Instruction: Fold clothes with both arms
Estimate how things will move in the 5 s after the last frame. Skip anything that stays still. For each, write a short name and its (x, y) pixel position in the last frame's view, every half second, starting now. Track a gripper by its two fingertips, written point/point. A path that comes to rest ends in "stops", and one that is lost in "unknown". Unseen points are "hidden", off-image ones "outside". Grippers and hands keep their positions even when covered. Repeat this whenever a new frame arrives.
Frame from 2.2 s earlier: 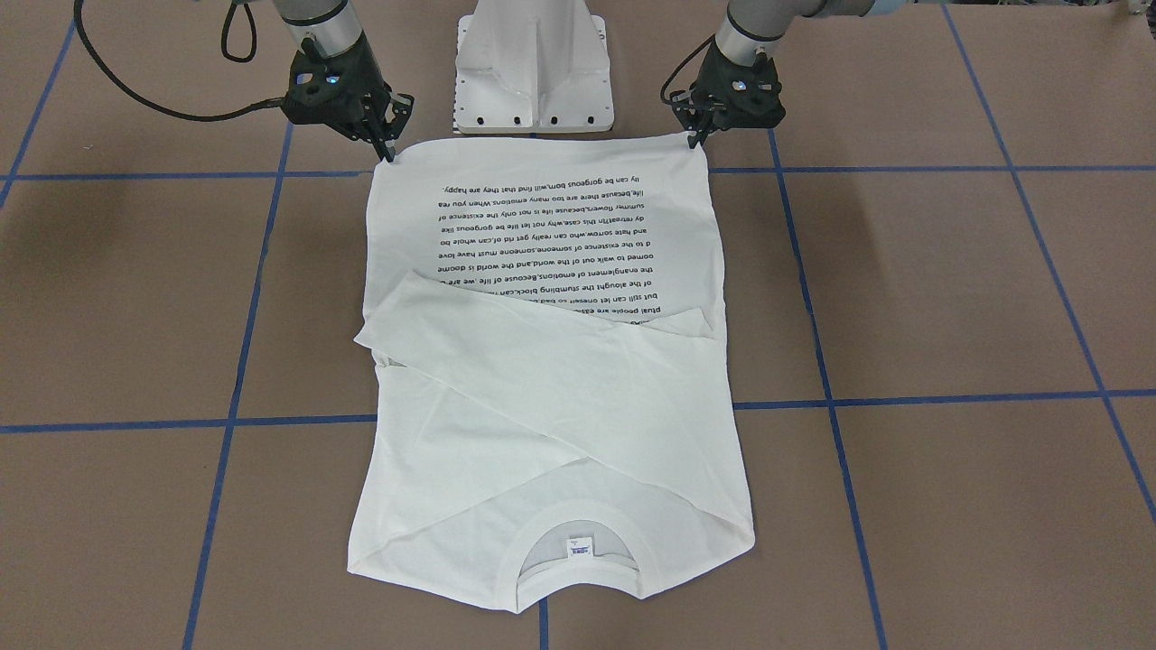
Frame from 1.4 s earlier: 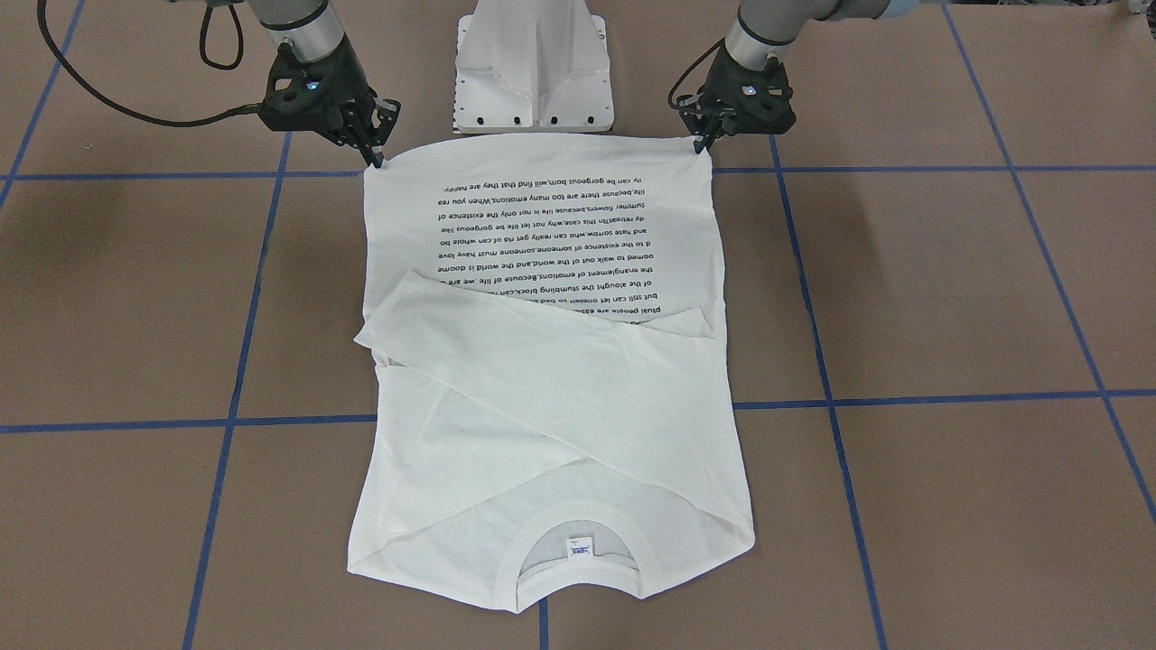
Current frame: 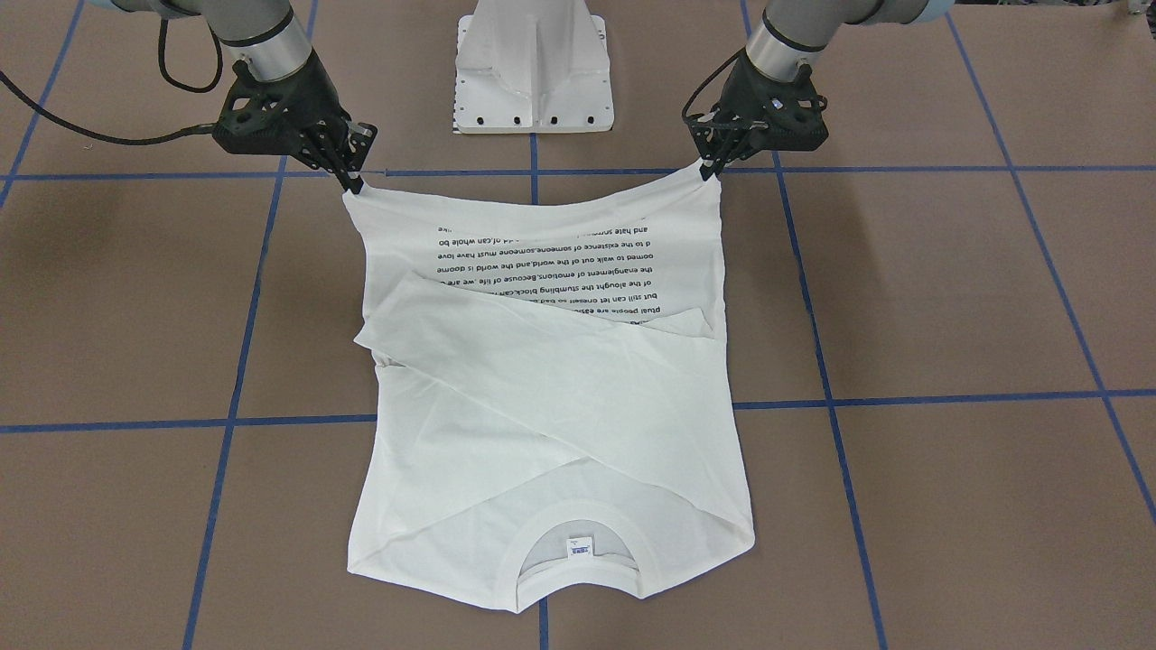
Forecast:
white T-shirt: (549, 390) (549, 415) (549, 441) (550, 450) (551, 455) (553, 461) (557, 467) stops
robot's left gripper: (706, 179)/(704, 179) (708, 213)/(706, 213) (743, 316)/(740, 316) (744, 419)/(742, 419) (760, 475)/(758, 476) (766, 500)/(764, 501) (782, 522)/(780, 523) (778, 527)/(776, 528) (772, 526)/(768, 527) (795, 513)/(746, 532) (799, 506)/(737, 529)
robot's right gripper: (358, 190)/(356, 190) (350, 237)/(349, 236) (327, 341)/(325, 341) (347, 448)/(345, 448) (345, 497)/(343, 496) (337, 509)/(335, 508) (334, 518)/(332, 518) (342, 517)/(340, 517) (357, 510)/(354, 509) (379, 511)/(332, 501) (401, 426)/(333, 419)

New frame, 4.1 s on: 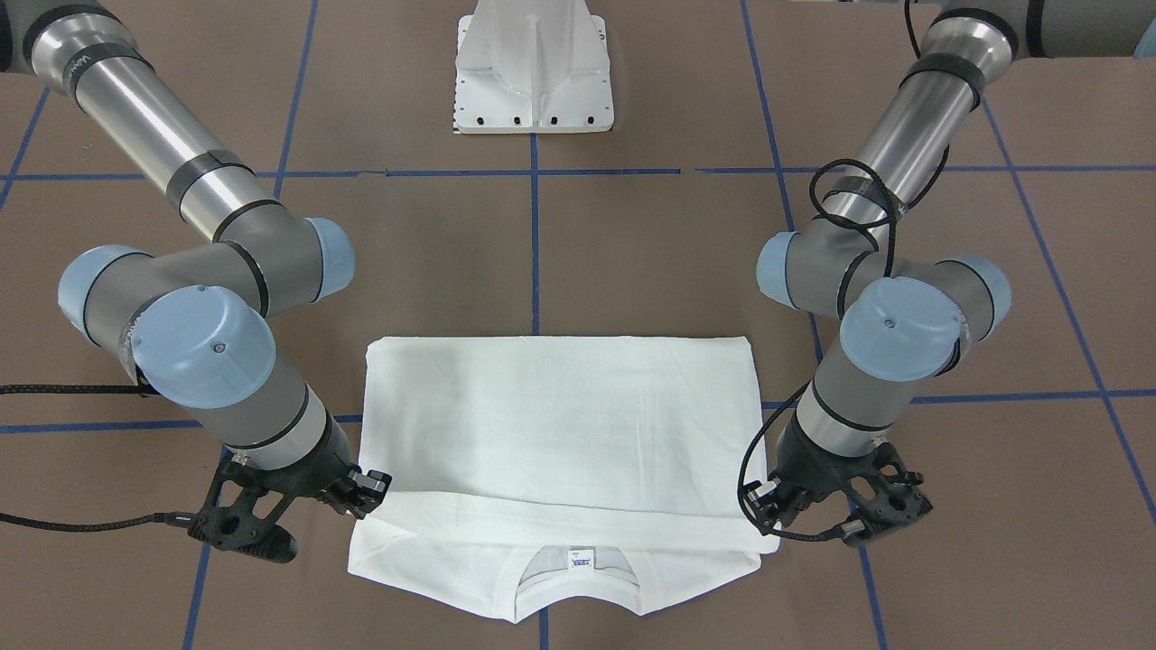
white T-shirt: (558, 469) (558, 469) (558, 469) (558, 469) (554, 467) (527, 449) (501, 432) (471, 395) (437, 327) (403, 260) (390, 235)
robot's left gripper: (773, 525)/(767, 527) (800, 509)/(741, 531) (798, 506)/(735, 528) (797, 504)/(734, 526) (800, 504)/(737, 526) (804, 504)/(741, 526) (804, 504)/(741, 526) (804, 499)/(741, 520) (810, 489)/(747, 508) (809, 486)/(747, 505) (797, 482)/(734, 498)
robot's right gripper: (360, 510)/(354, 509) (385, 504)/(323, 492) (401, 396)/(336, 389) (400, 346)/(338, 339) (401, 346)/(356, 341) (394, 347)/(378, 345) (375, 336)/(373, 336) (287, 265)/(284, 265) (297, 148)/(295, 148) (345, 63)/(343, 63) (386, 66)/(353, 78)

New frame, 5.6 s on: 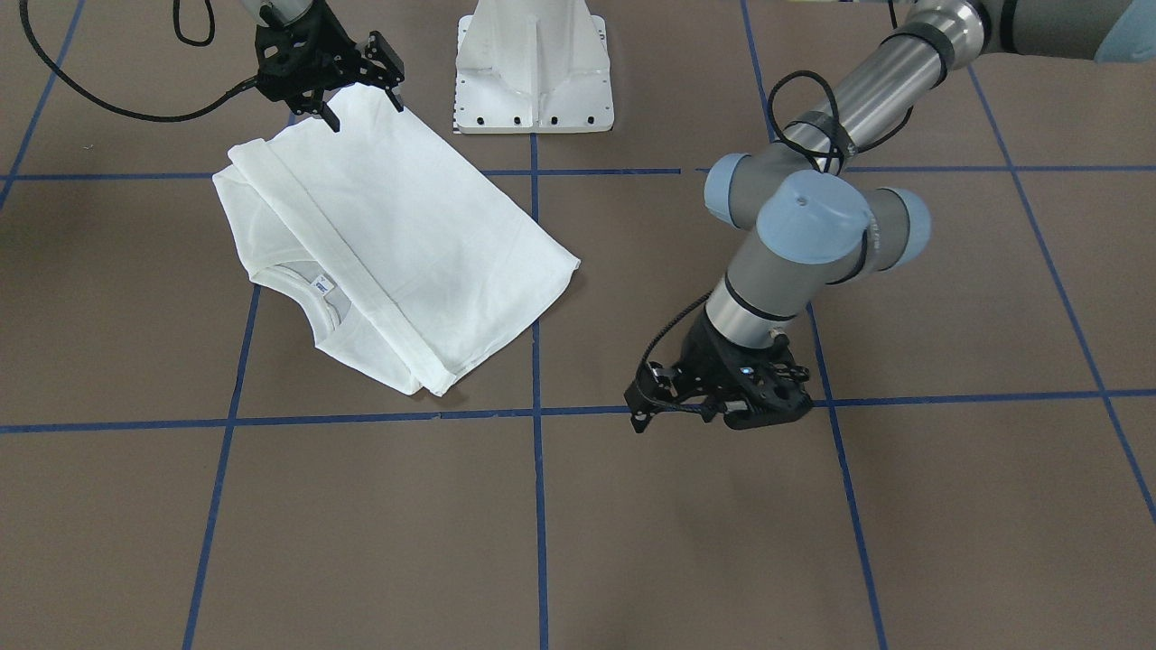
white T-shirt: (390, 235) (390, 235) (390, 235) (390, 235) (401, 247) (427, 274) (477, 317) (511, 353) (521, 378) (531, 402) (535, 412)
robot's left gripper: (629, 352)/(571, 361) (592, 265)/(540, 276) (587, 253)/(540, 265) (579, 258)/(541, 267) (556, 267)/(554, 267) (594, 315)/(593, 315) (654, 380)/(653, 380) (651, 473)/(649, 473) (662, 533)/(660, 534) (685, 540)/(650, 550) (736, 512)/(674, 527)
robot's right gripper: (392, 129)/(331, 148) (386, 146)/(323, 164) (389, 153)/(326, 171) (387, 155)/(323, 173) (384, 163)/(320, 180) (382, 178)/(319, 192) (390, 178)/(328, 192) (394, 184)/(332, 197) (412, 195)/(350, 208) (421, 199)/(359, 211) (449, 220)/(386, 232)

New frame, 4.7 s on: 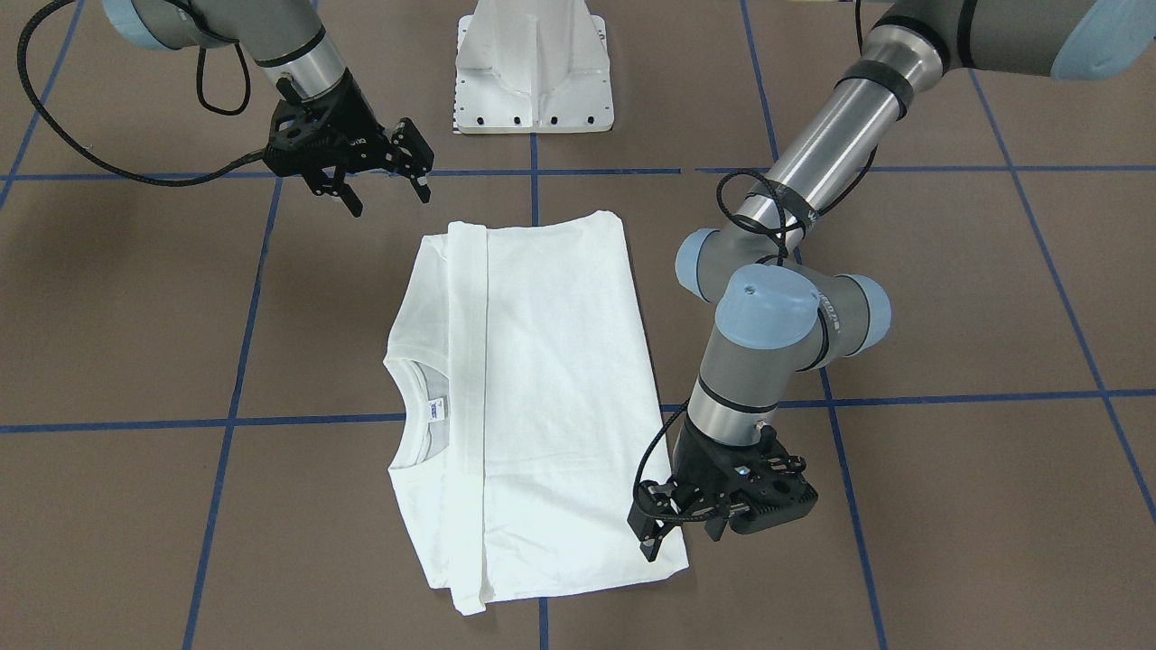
robot's left gripper: (705, 539)/(649, 556) (757, 481)/(697, 492) (744, 375)/(682, 380) (713, 334)/(651, 335) (713, 334)/(651, 335) (714, 335)/(652, 337) (716, 338)/(654, 340) (717, 339)/(655, 342) (716, 343)/(655, 346) (714, 351)/(654, 353) (710, 351)/(650, 353)
robot's right gripper: (426, 201)/(363, 214) (461, 232)/(396, 244) (485, 261)/(422, 273) (497, 251)/(437, 266) (500, 242)/(444, 257) (500, 236)/(451, 250) (491, 241)/(462, 250) (487, 243)/(468, 248) (477, 244)/(477, 244) (476, 241)/(476, 241) (443, 235)/(443, 235)

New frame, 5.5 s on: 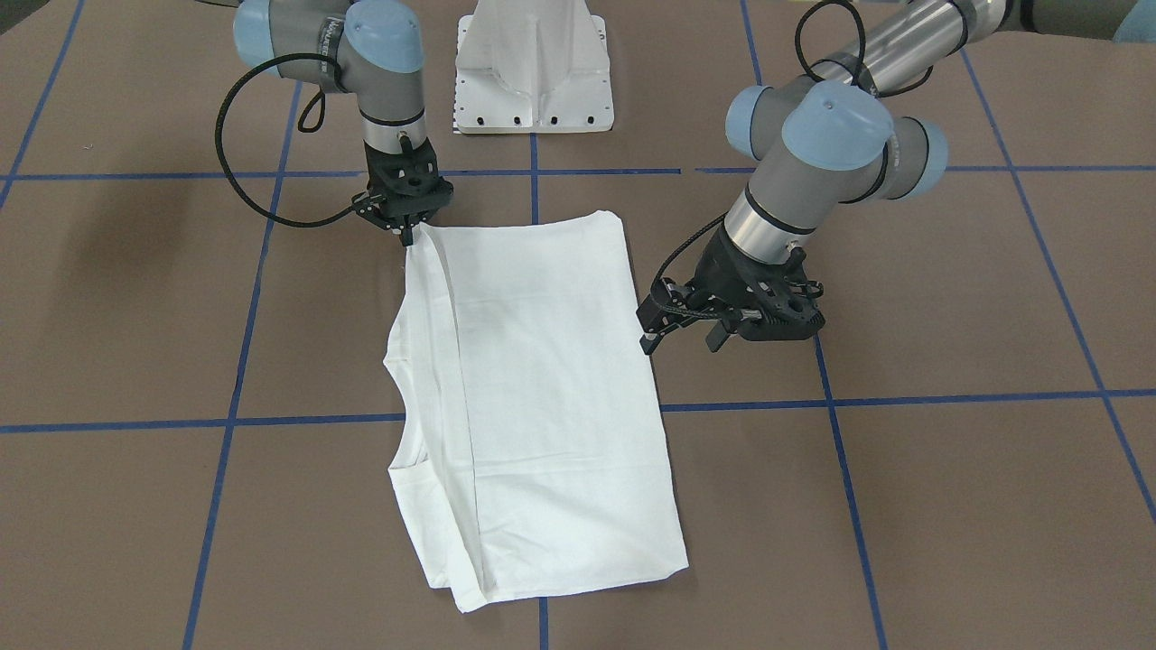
robot's right gripper: (410, 243)/(410, 243) (404, 252)/(392, 254) (439, 251)/(387, 264) (456, 273)/(396, 287) (450, 280)/(391, 294) (447, 278)/(388, 292) (432, 282)/(372, 294) (395, 277)/(332, 288) (394, 273)/(330, 285) (442, 305)/(376, 320) (450, 333)/(384, 349)

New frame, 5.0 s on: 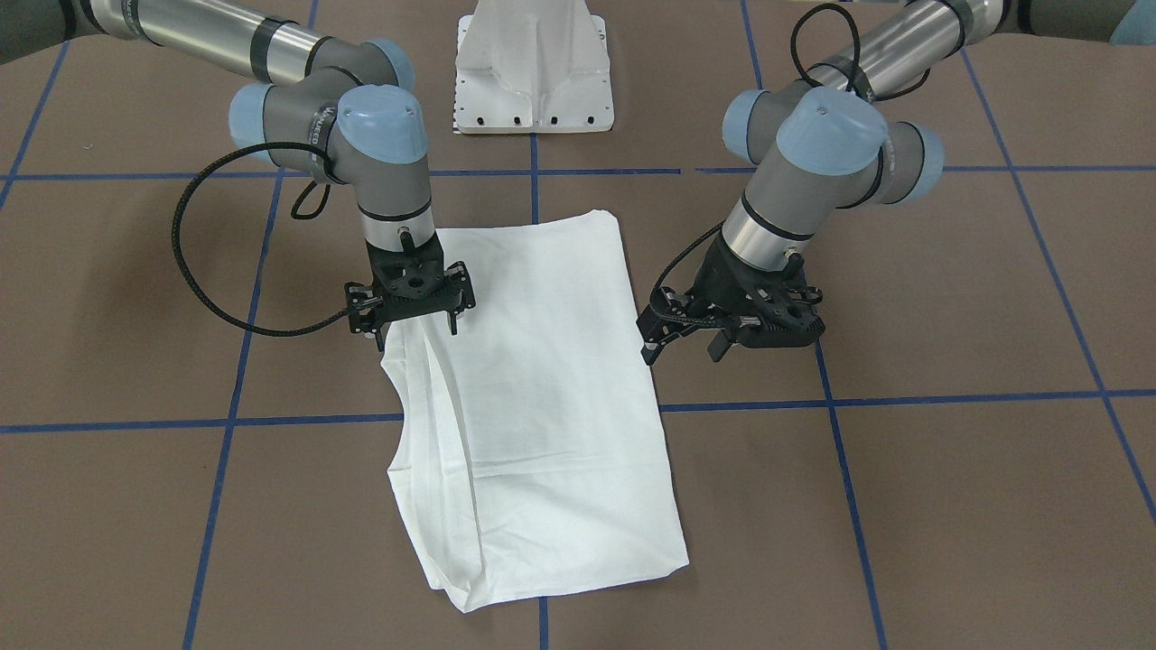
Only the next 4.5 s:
robot's left gripper: (708, 360)/(647, 362) (715, 363)/(654, 366) (718, 366)/(657, 369) (720, 367)/(658, 370) (720, 367)/(658, 370) (719, 367)/(658, 370) (718, 366)/(656, 369) (684, 338)/(624, 340) (625, 248)/(573, 258) (616, 218)/(567, 232)
robot's right gripper: (451, 332)/(385, 347) (433, 354)/(368, 370) (431, 360)/(366, 376) (463, 382)/(398, 399) (465, 399)/(401, 417) (425, 412)/(358, 429) (389, 407)/(318, 426) (397, 355)/(326, 376) (378, 290)/(310, 304) (372, 251)/(306, 262)

